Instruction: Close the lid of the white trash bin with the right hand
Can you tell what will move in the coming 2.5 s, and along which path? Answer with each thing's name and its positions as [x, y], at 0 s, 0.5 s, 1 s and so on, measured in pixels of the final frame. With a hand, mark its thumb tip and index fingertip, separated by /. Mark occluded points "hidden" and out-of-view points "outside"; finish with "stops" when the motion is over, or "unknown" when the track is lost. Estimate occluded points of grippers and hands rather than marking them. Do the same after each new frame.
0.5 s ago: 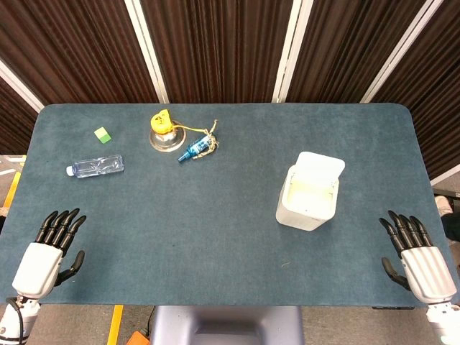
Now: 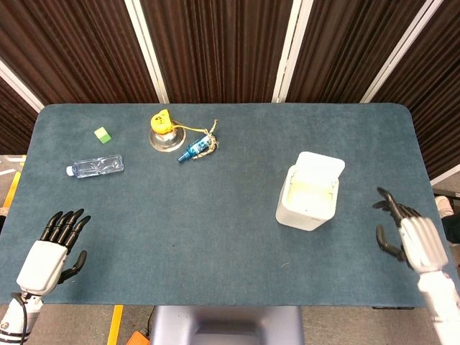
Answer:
white trash bin lid: [318, 168] [318, 168] [317, 169] [314, 177] [311, 187] [310, 190]
right hand: [379, 226]/[379, 188] [357, 183]/[347, 155] [343, 172]/[329, 151] [338, 192]/[322, 172] [332, 215]/[313, 196] [334, 220]/[315, 194]

